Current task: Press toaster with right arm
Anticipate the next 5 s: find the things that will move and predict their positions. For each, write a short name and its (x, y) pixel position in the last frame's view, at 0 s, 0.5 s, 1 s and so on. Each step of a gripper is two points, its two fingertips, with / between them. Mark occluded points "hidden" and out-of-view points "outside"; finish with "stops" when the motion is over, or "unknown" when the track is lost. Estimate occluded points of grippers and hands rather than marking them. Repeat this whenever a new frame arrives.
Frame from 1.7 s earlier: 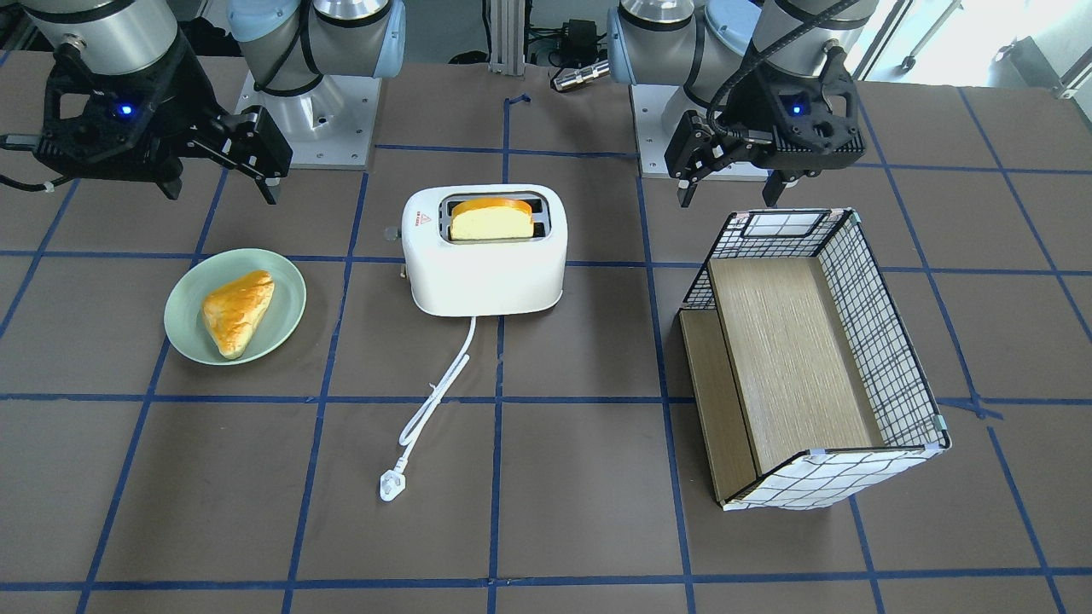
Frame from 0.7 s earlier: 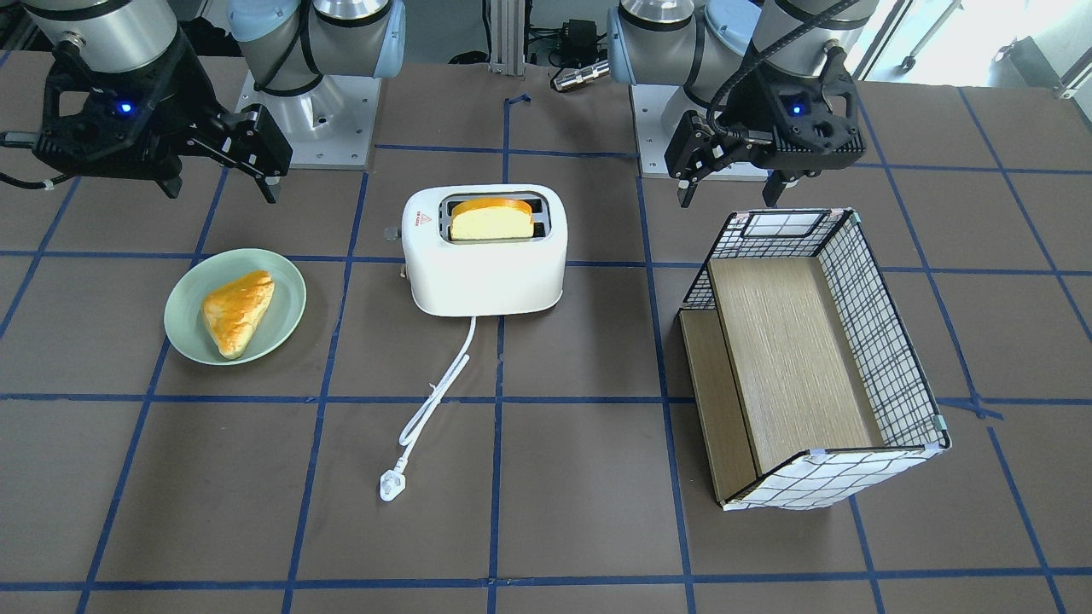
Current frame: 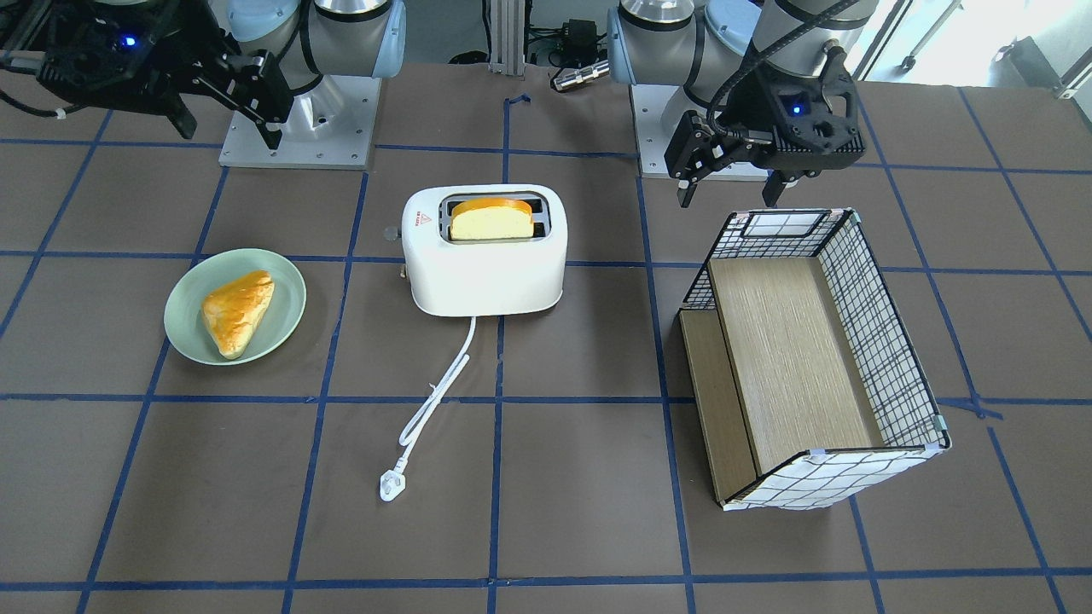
robot's right gripper: (278, 139)/(196, 128) (294, 101)/(261, 96) (308, 163)/(308, 163) (346, 214)/(346, 214) (371, 224)/(370, 224) (381, 236)/(381, 236) (386, 243)/(386, 243) (391, 234)/(391, 234) stops

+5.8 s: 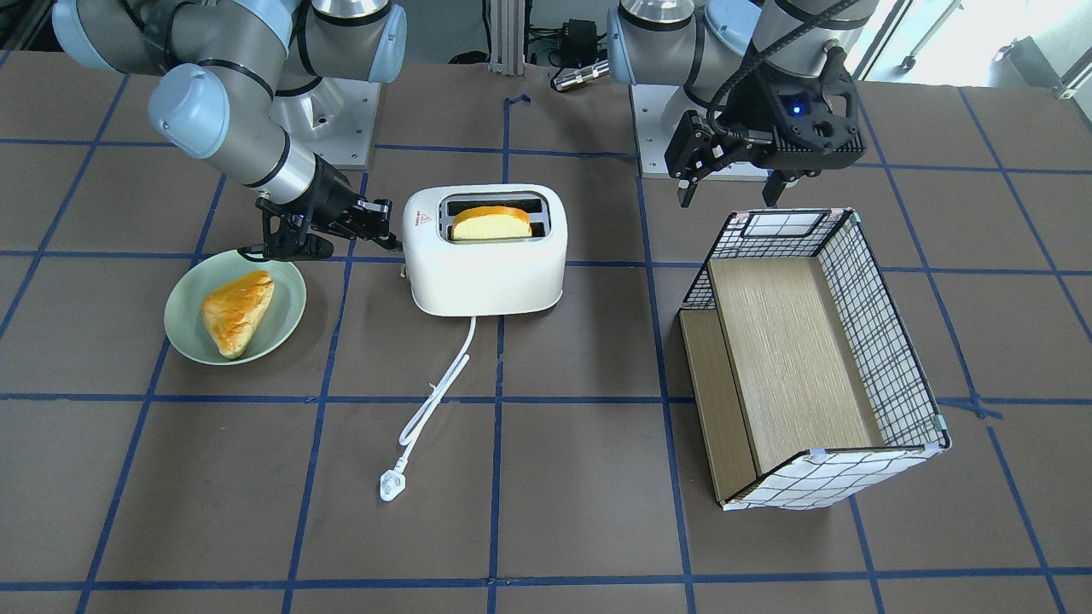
robot's right gripper: (393, 245)/(393, 245) (393, 246)/(393, 246) (387, 250)/(387, 250) (371, 248)/(371, 248) (319, 231)/(318, 230) (302, 219)/(258, 218) (305, 203)/(216, 211) (287, 211)/(192, 224) (284, 223)/(194, 229) (281, 214)/(195, 214) (275, 213)/(182, 209)

